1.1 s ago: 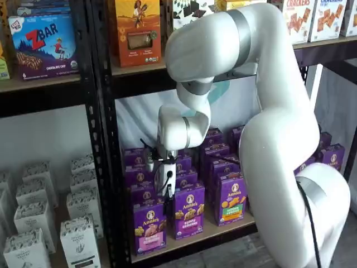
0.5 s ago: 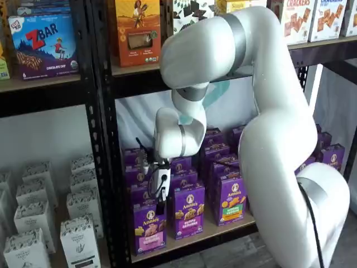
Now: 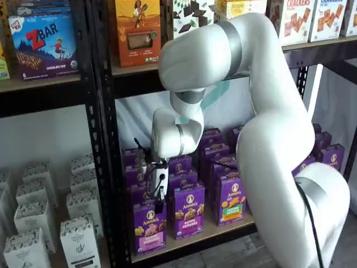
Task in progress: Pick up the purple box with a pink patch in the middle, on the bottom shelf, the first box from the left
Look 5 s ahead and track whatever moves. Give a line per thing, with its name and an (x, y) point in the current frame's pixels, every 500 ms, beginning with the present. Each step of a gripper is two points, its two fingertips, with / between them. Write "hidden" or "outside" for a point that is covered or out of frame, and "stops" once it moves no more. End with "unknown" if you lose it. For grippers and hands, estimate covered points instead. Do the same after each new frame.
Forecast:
white gripper with black fingers: (158, 213)/(155, 202) (158, 216)/(154, 204) (157, 218)/(153, 206) (156, 221)/(152, 208) (157, 223)/(152, 211) (157, 223)/(152, 211) (156, 223)/(152, 212) (155, 222)/(152, 214) (154, 222)/(152, 215) stops

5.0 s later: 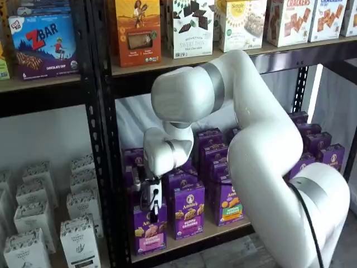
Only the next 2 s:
purple box with pink patch: (150, 228) (152, 228) (157, 230) (164, 231) (168, 231)
white gripper with black fingers: (154, 223)/(152, 217) (156, 222)/(155, 216) (161, 223)/(159, 217) (167, 223)/(165, 217) (172, 222)/(170, 216)

